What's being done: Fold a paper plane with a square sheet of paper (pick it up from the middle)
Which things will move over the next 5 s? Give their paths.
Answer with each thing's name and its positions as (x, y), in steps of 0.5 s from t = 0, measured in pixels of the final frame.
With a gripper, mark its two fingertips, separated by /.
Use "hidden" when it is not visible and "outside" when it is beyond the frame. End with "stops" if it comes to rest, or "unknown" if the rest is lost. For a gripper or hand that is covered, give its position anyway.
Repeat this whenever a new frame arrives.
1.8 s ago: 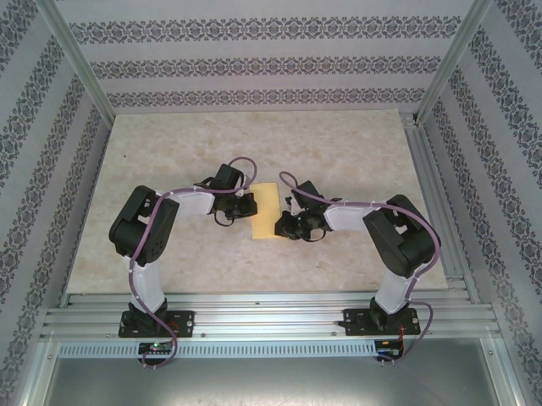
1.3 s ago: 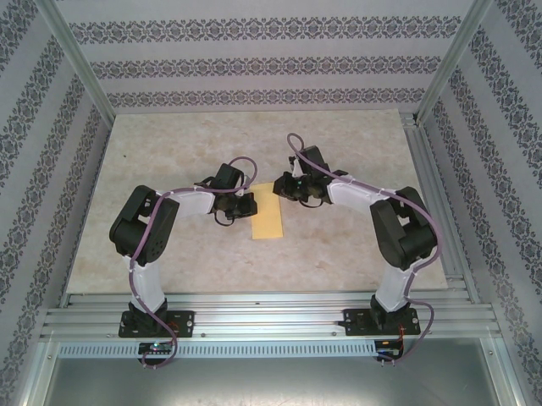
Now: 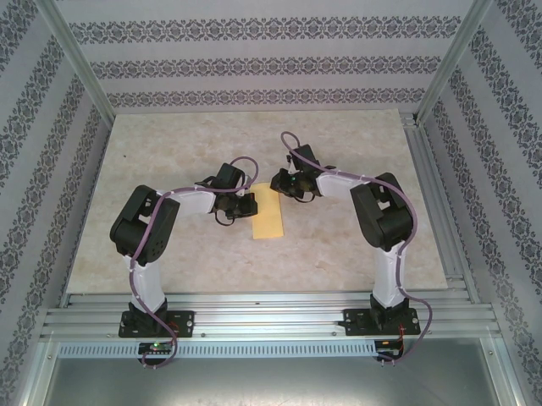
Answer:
yellow folded paper sheet: (267, 211) (267, 211) (266, 214) (267, 221) stops
robot's left gripper: (255, 214)/(256, 213) (255, 213)/(256, 213) (260, 211)/(263, 210) (273, 202)/(276, 201) stops
robot's right gripper: (271, 188)/(275, 189) (273, 218)/(275, 219) (273, 220)/(274, 220) (274, 229)/(275, 230) (274, 229)/(275, 230) (274, 230)/(275, 230) (275, 232)/(276, 232) (271, 206)/(273, 206) (272, 212)/(274, 213) (274, 220)/(276, 221) (279, 243)/(281, 244)

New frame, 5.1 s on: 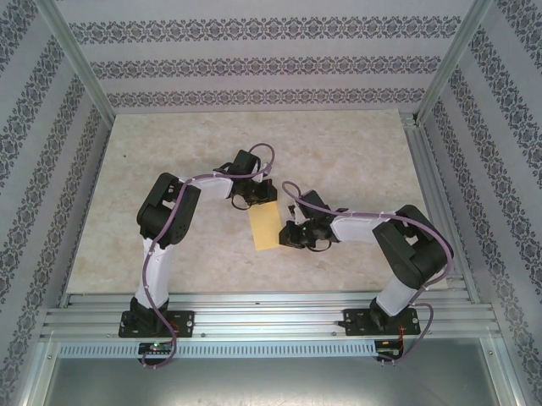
robot's left gripper: (275, 200)/(276, 199) (275, 200)/(276, 199) (275, 200)/(276, 199) (275, 198)/(280, 197) (277, 208)/(281, 207) (275, 208)/(278, 207) (272, 198)/(275, 197) (267, 189)/(271, 189) (230, 180)/(242, 176) (197, 202)/(217, 193) (196, 212)/(218, 202)
robot's right gripper: (280, 244)/(281, 245) (273, 221)/(275, 222) (272, 231)/(275, 231) (271, 231)/(273, 232) (271, 231)/(272, 232) (271, 232)/(273, 232) (273, 234)/(275, 235) (274, 235)/(276, 236) (266, 219)/(281, 220) (272, 230)/(284, 226) (265, 232)/(273, 231)

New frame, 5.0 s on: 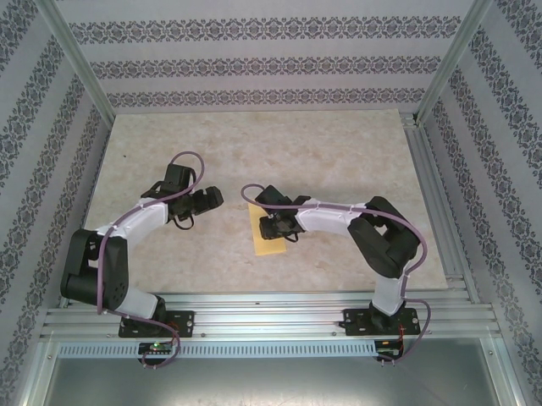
yellow folded paper sheet: (267, 226) (252, 217) (252, 216) (252, 216) (252, 216) (250, 216) (245, 216) (244, 208) (234, 192) (235, 217) (240, 220)
robot's left gripper: (195, 211)/(218, 201) (200, 216)/(222, 206) (214, 227)/(234, 217) (233, 235)/(250, 226) (242, 234)/(254, 227) (247, 227)/(250, 225) (239, 236)/(240, 235) (241, 216)/(242, 216) (229, 202)/(230, 202) (235, 228)/(236, 228) (229, 233)/(232, 232)
robot's right gripper: (266, 233)/(274, 231) (250, 221)/(258, 221) (257, 208)/(262, 208) (262, 203)/(267, 204) (262, 203)/(267, 204) (266, 205)/(270, 206) (255, 205)/(258, 205) (264, 200)/(271, 202) (277, 193)/(287, 195) (265, 193)/(271, 195) (245, 205)/(249, 206)

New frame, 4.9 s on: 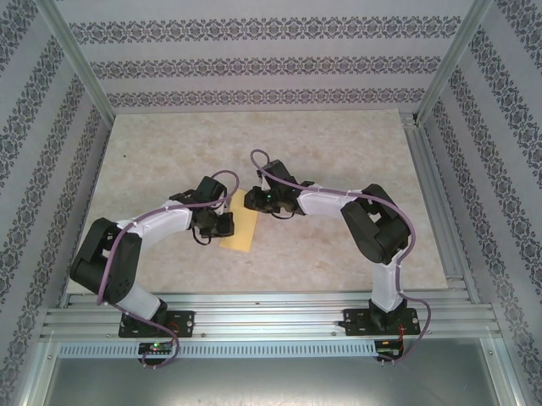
robot's left gripper: (229, 234)/(231, 234) (233, 232)/(242, 231) (241, 229)/(251, 227) (244, 226)/(254, 224) (247, 225)/(251, 225) (247, 229)/(249, 228) (246, 229)/(249, 228) (246, 228)/(250, 228) (246, 232)/(249, 232) stops
robot's right gripper: (246, 204)/(250, 205) (247, 210)/(251, 211) (248, 211)/(251, 212) (253, 206)/(259, 208) (252, 208)/(259, 210) (251, 217)/(256, 218) (250, 221)/(253, 221) (252, 225)/(253, 225) stops

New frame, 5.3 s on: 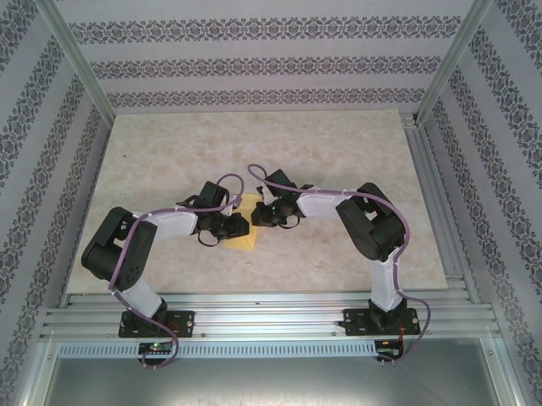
robot's left gripper: (246, 234)/(249, 233) (246, 236)/(249, 235) (244, 236)/(247, 236) (244, 236)/(246, 235) (245, 236)/(246, 235) (242, 230)/(245, 229) (240, 227)/(243, 226) (235, 224)/(238, 223) (230, 218)/(234, 216) (238, 223)/(240, 222) (237, 225)/(239, 224)

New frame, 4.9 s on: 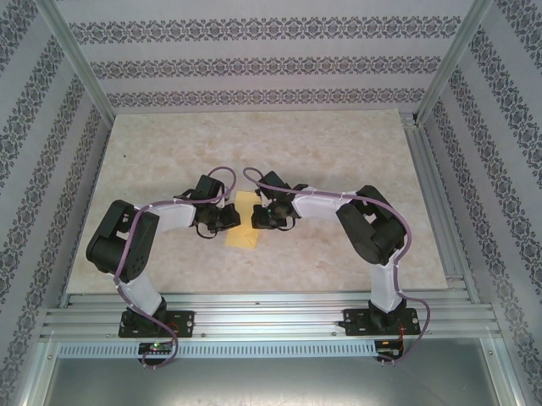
robot's right gripper: (255, 226)/(257, 227) (245, 229)/(247, 229) (246, 243)/(248, 243) (249, 244)/(251, 244) (254, 245)/(255, 245) (247, 233)/(249, 233) (247, 236)/(249, 236) (255, 244)/(256, 244) (248, 231)/(250, 231) (251, 237)/(253, 237) (256, 244)/(258, 244)

